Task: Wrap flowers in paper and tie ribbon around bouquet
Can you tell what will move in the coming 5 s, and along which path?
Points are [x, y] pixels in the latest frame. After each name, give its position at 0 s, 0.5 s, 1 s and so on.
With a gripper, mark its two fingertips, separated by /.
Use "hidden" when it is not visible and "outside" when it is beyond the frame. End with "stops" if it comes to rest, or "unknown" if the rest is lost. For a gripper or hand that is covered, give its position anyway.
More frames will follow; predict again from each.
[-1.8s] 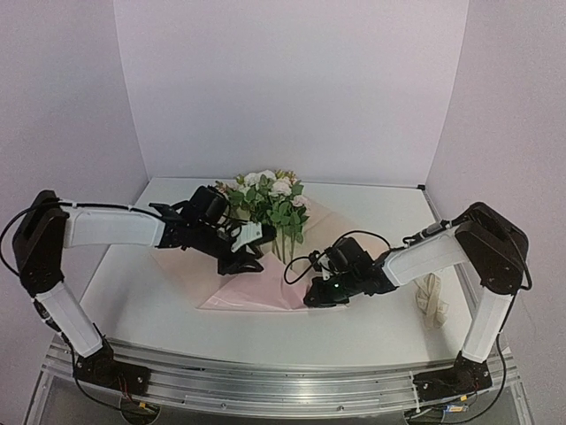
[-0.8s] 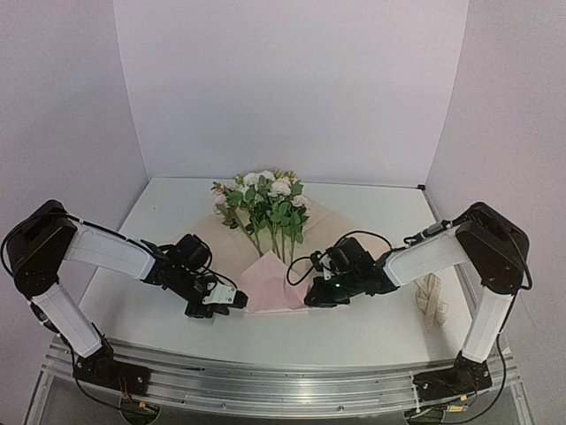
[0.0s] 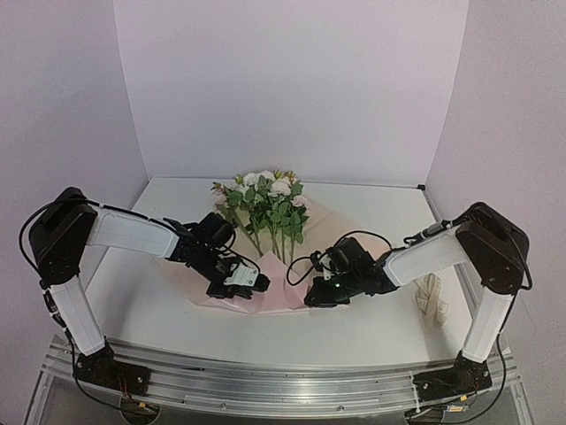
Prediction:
robot's left gripper: [251, 295]/[250, 297] [232, 310]/[231, 312] [222, 311]/[221, 312] [206, 310]/[205, 312] [255, 299]/[254, 302] [252, 304]/[251, 306] [251, 305]/[251, 306] [251, 305]/[251, 306] [251, 305]/[251, 306] [251, 305]/[250, 306] [256, 295]/[252, 303]
robot's right gripper: [307, 302]/[307, 302] [307, 302]/[307, 302] [307, 302]/[307, 302] [307, 302]/[307, 302] [307, 302]/[307, 302] [294, 299]/[295, 298] [304, 309]/[305, 309] [332, 312]/[335, 312] [323, 299]/[346, 311] [337, 301]/[342, 305] [342, 304]/[342, 304]

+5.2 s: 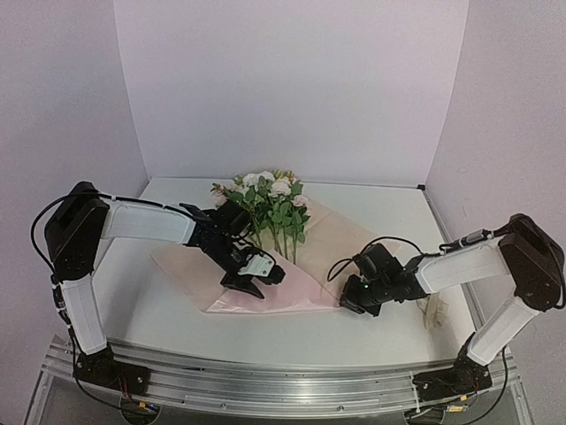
pink wrapping paper: [272, 257] [272, 253] [260, 247] [263, 248] [272, 253] [272, 255] [271, 253] [265, 252] [252, 251] [240, 251] [237, 251]
robot's left gripper: [270, 285]/[263, 298] [285, 302]/[281, 313] [290, 298]/[285, 312] [290, 295]/[284, 312] [289, 296]/[284, 312] [290, 296]/[284, 312] [289, 295]/[284, 311] [288, 288]/[288, 302] [285, 288]/[289, 300] [274, 281]/[278, 290] [238, 281]/[249, 290]
robot's right gripper: [342, 303]/[342, 303] [342, 295]/[342, 295] [327, 279]/[328, 279] [315, 291]/[344, 297] [307, 297]/[331, 307] [326, 295]/[336, 301] [329, 299]/[329, 300] [323, 290]/[323, 290] [297, 282]/[297, 282] [283, 303]/[283, 303] [275, 302]/[275, 302]

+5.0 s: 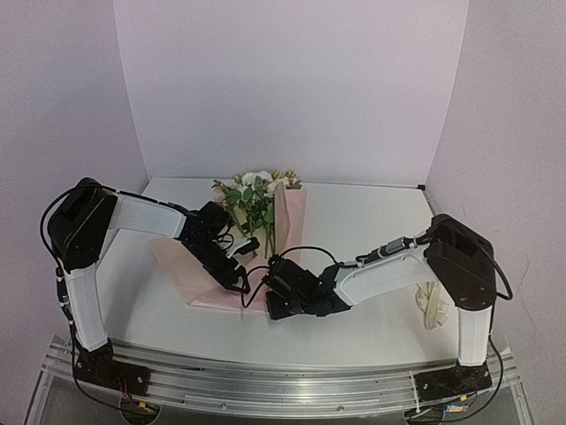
robot's left gripper: [237, 282]/[248, 291] [227, 277]/[237, 284] [219, 248]/[231, 247] [229, 247]/[235, 246] [211, 246]/[225, 246] [255, 206]/[263, 210] [250, 268]/[259, 271] [254, 265]/[262, 269] stops
robot's right gripper: [275, 302]/[275, 302] [271, 300]/[271, 300] [265, 304]/[265, 304] [265, 304]/[265, 304] [264, 305]/[264, 304] [264, 305]/[264, 304] [264, 305]/[264, 304] [251, 316]/[265, 300] [273, 242]/[275, 243] [293, 231]/[293, 231] [310, 209]/[310, 209]

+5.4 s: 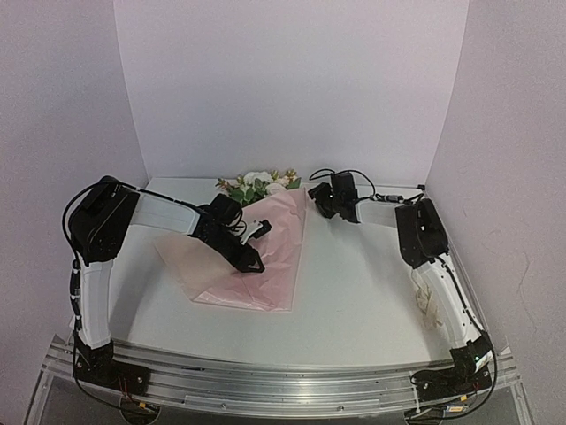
robot's left gripper: [254, 264]/[262, 271] [254, 264]/[262, 270] [254, 264]/[262, 270] [254, 264]/[262, 270] [254, 264]/[262, 270] [253, 264]/[262, 270] [250, 263]/[260, 268] [213, 257]/[213, 274] [208, 298]/[196, 323] [208, 292]/[197, 312] [201, 296]/[199, 298]
robot's right gripper: [310, 192]/[318, 204] [285, 246]/[295, 257] [289, 279]/[289, 280] [274, 292]/[278, 297] [272, 307]/[275, 309] [281, 287]/[286, 289] [255, 289]/[256, 289] [261, 290]/[261, 290] [255, 294]/[255, 294] stops

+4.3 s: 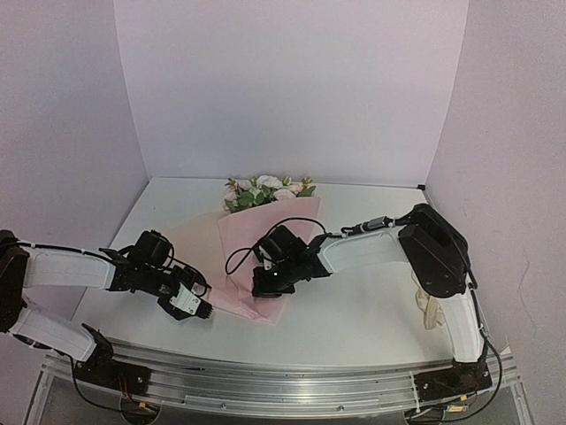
pink wrapping paper: [241, 256] [241, 256] [243, 255] [260, 246] [254, 248] [256, 253] [256, 255] [257, 256] [258, 257] [259, 257] [264, 256]
robot's left gripper: [210, 287]/[197, 312] [207, 289]/[199, 302] [204, 286]/[204, 286] [241, 284]/[241, 284] [250, 301]/[250, 301] [246, 312]/[246, 312] stops
robot's right gripper: [254, 295]/[254, 295] [254, 295]/[254, 295] [254, 295]/[254, 295] [249, 295]/[250, 295] [249, 292]/[250, 293] [264, 264]/[274, 272] [265, 232]/[282, 244] [261, 239]/[265, 242] [230, 207]/[255, 211] [199, 224]/[227, 220] [217, 223]/[217, 223]

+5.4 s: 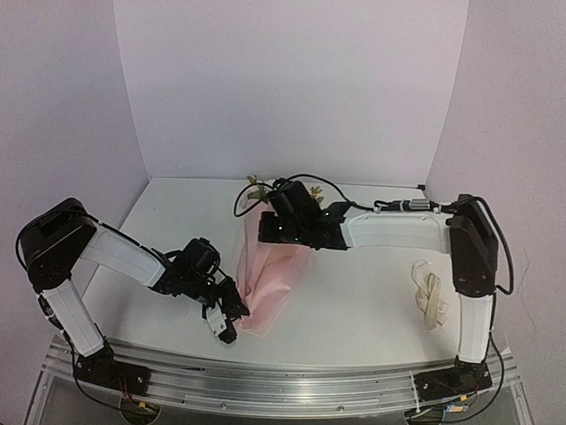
pink wrapping paper: [272, 258] [273, 259] [272, 261] [272, 261] [272, 261] [272, 261] [274, 262] [276, 262] [276, 265] [276, 269] [276, 272]
robot's left gripper: [248, 313]/[247, 314] [258, 303]/[245, 314] [245, 307]/[226, 326] [264, 293]/[250, 313] [260, 306]/[246, 325] [261, 306]/[246, 325] [262, 307]/[248, 327] [281, 275]/[271, 296] [262, 225]/[265, 239] [276, 258]/[271, 277] [266, 273]/[260, 292]
robot's right gripper: [266, 227]/[267, 227] [302, 240]/[302, 241] [296, 241]/[296, 241] [295, 245]/[295, 245] [290, 242]/[314, 251] [286, 260]/[307, 276] [288, 267]/[292, 271] [295, 266]/[295, 266] [295, 275]/[295, 275] [295, 274]/[297, 275] [302, 236]/[316, 236]

